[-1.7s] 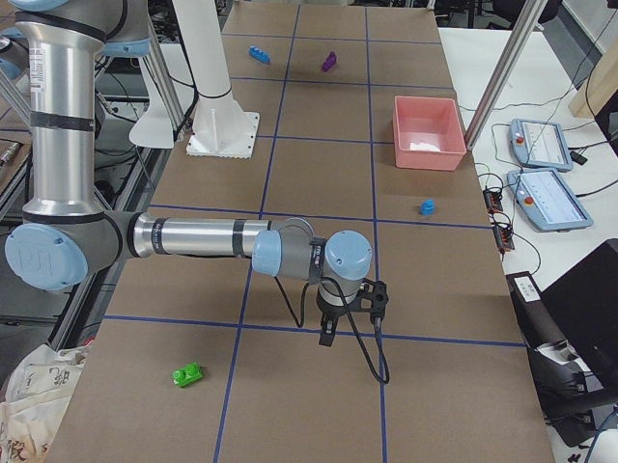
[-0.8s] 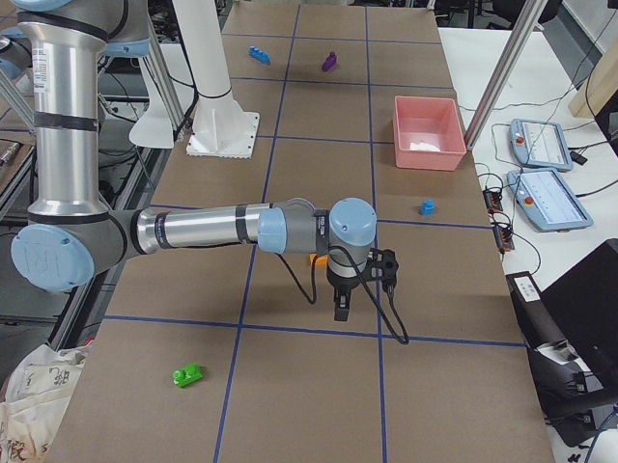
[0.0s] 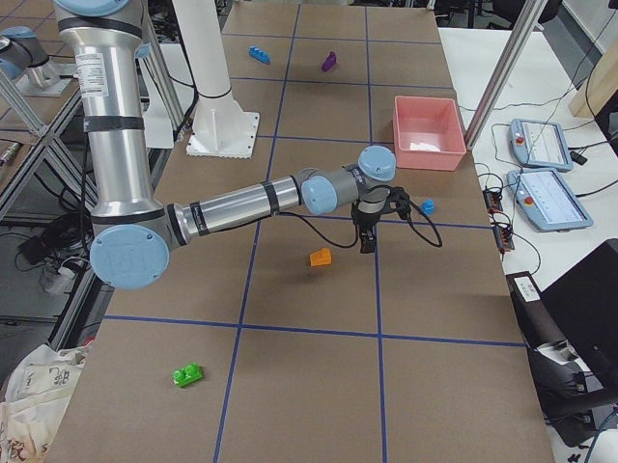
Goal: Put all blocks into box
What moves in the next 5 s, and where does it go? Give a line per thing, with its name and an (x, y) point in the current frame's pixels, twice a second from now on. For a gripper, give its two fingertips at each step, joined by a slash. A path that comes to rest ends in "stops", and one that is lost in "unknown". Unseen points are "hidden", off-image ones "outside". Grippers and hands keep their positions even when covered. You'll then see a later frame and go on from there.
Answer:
orange block: (321, 258) (321, 258) (321, 258) (321, 258) (325, 251) (335, 235) (345, 219) (364, 194) (386, 164) (404, 136) (418, 127)
robot's left gripper: outside outside/(360, 1) outside/(361, 2) outside/(361, 2) outside/(361, 1) outside/(362, 3) (351, 10)/(359, 14) (336, 32)/(347, 37) (328, 48)/(339, 54) (325, 55)/(336, 62) (325, 59)/(335, 66)
robot's right gripper: (356, 225)/(363, 251) (344, 224)/(352, 247) (328, 234)/(335, 257) (321, 243)/(328, 266) (319, 247)/(324, 264) (326, 241)/(329, 249) (341, 216)/(343, 225) (364, 191)/(366, 199) (385, 156)/(387, 164) (403, 129)/(405, 137) (415, 113)/(417, 121)

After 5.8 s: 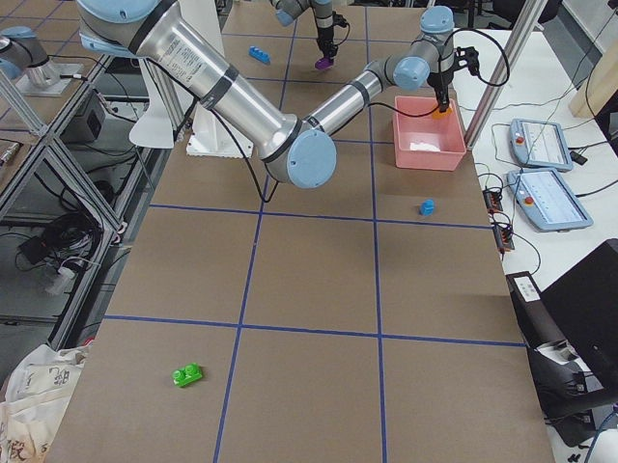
orange block: (441, 112) (437, 121) (433, 130) (429, 139) (425, 147) hidden hidden hidden hidden hidden hidden
purple block: (324, 63) (336, 49) (355, 42) (388, 49) (417, 58) (420, 78) (422, 96) (419, 108) (415, 119) (411, 129) (411, 129)
small blue block: (427, 206) (427, 206) (427, 206) (427, 206) (427, 206) (427, 206) (427, 206) (428, 206) (429, 206) (430, 203) (437, 171)
robot's left gripper: (326, 63)/(330, 66) (332, 54)/(336, 56) (354, 43)/(359, 44) (386, 47)/(392, 47) (419, 61)/(426, 61) (429, 79)/(436, 79) (422, 99)/(428, 101) (419, 107)/(425, 108) (418, 109)/(424, 111) (416, 102)/(431, 107) (408, 87)/(421, 94)
robot's right gripper: (440, 104)/(442, 112) (439, 113)/(441, 119) (433, 120)/(436, 129) (445, 108)/(449, 127) (450, 137)/(461, 154) (441, 176)/(453, 194) (425, 189)/(436, 207) (422, 197)/(434, 214) (422, 200)/(432, 214) (429, 203)/(433, 209) (440, 168)/(443, 175)

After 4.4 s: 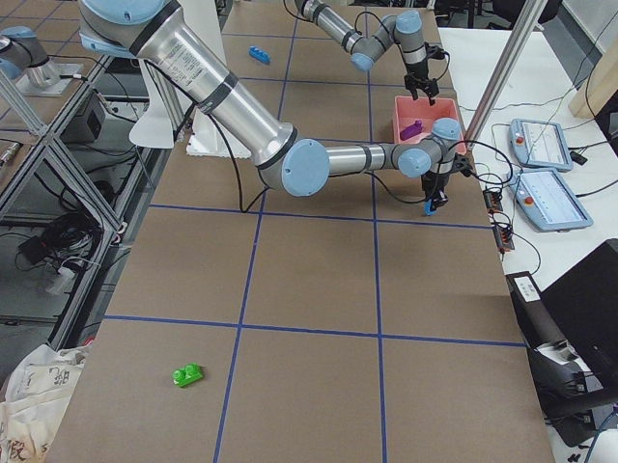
small blue block: (430, 206) (436, 174) (439, 148) (433, 135) (417, 139) (407, 146) stops
robot's left gripper: (415, 103)/(430, 108) (409, 90)/(423, 97) (385, 60)/(392, 71) (357, 42)/(356, 54) (340, 39)/(337, 51) (314, 44)/(309, 55) (299, 42)/(292, 52) (283, 47)/(276, 56) (279, 45)/(271, 54) (274, 46)/(265, 54) (266, 49)/(257, 57)
robot's right gripper: (427, 204)/(432, 210) (439, 172)/(443, 179) (437, 140)/(440, 147) (433, 128)/(435, 134) (427, 125)/(429, 131) (425, 113)/(428, 130) (408, 118)/(409, 136) (372, 144)/(374, 162) (344, 166)/(345, 185) (321, 195)/(323, 214) (302, 216)/(306, 236)

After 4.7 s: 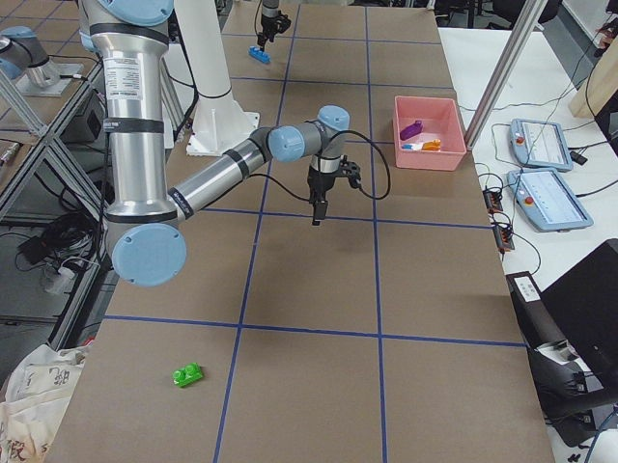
long blue block: (259, 55) (258, 55) (258, 56) (257, 56) (254, 57) (268, 58) (296, 61) (327, 62) (355, 67) (379, 77) (403, 87)
green block: (187, 374) (187, 374) (187, 374) (187, 374) (187, 374) (187, 374) (187, 374) (187, 374) (188, 370) (189, 362) (191, 354)
robot's left gripper: (270, 46)/(261, 55) (264, 52)/(255, 60) (264, 56)/(256, 63) (261, 59)/(257, 62) (255, 60)/(252, 62) (267, 62)/(265, 63) (300, 66)/(299, 66) (332, 67)/(333, 67) (356, 71)/(357, 71) (373, 76)/(375, 77) (401, 88)/(406, 88)
robot's right gripper: (311, 205)/(315, 225) (293, 224)/(297, 245) (276, 239)/(282, 260) (265, 254)/(272, 277) (249, 278)/(260, 305) (230, 302)/(241, 330) (206, 341)/(216, 372) (190, 357)/(198, 389) (186, 364)/(191, 388) (191, 365)/(194, 377) (190, 346)/(193, 358)

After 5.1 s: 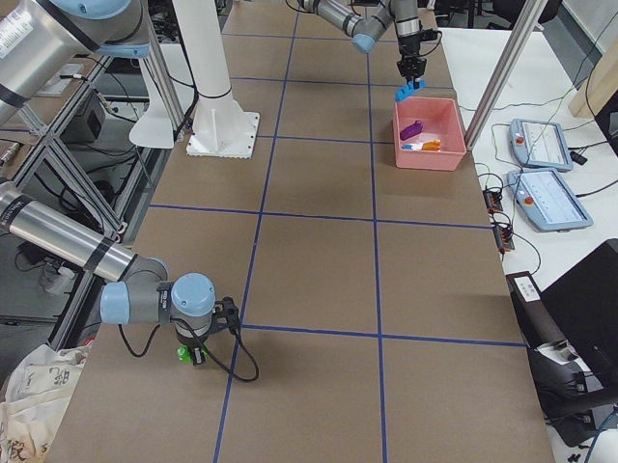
long blue block: (409, 90) (412, 111) (414, 131) (415, 142) stops
green block: (191, 352) (234, 340) (277, 329) (324, 276) (376, 182) (404, 139) (411, 137) (418, 135) (421, 134) hidden hidden
robot's left gripper: (409, 92)/(414, 92) (415, 111)/(422, 110) (407, 115)/(419, 114) (403, 93)/(419, 94) (392, 68)/(405, 71) (378, 53)/(387, 57) (373, 43)/(381, 49) (372, 39)/(379, 45) (374, 31)/(380, 38) (375, 13)/(378, 21) outside/(371, 4)
robot's right gripper: (192, 344)/(195, 355) (215, 336)/(217, 348) (279, 321)/(282, 333) (354, 256)/(360, 266) (392, 165)/(397, 173) (405, 115)/(409, 121) (421, 108)/(425, 114) (423, 112)/(427, 118) (421, 101)/(429, 116) (427, 103)/(433, 120) (417, 169)/(428, 188)

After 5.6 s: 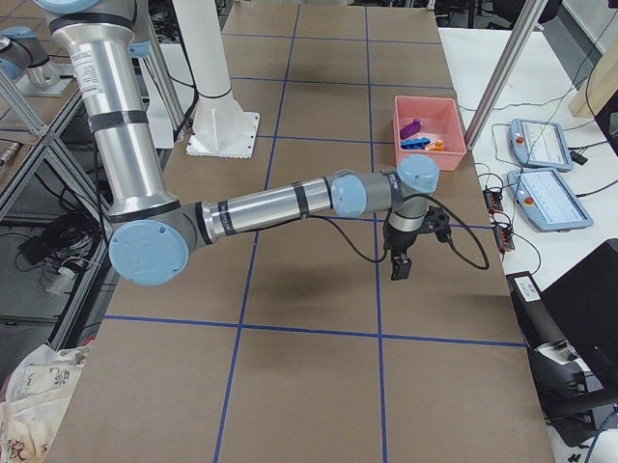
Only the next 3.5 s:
robot's left gripper: outside outside/(349, 1) stops
robot's right gripper: (388, 248)/(396, 276) (361, 284)/(363, 316) (347, 284)/(346, 318) (345, 281)/(344, 315) (339, 276)/(338, 311) (331, 290)/(331, 324) (317, 286)/(315, 319) (318, 281)/(316, 314)

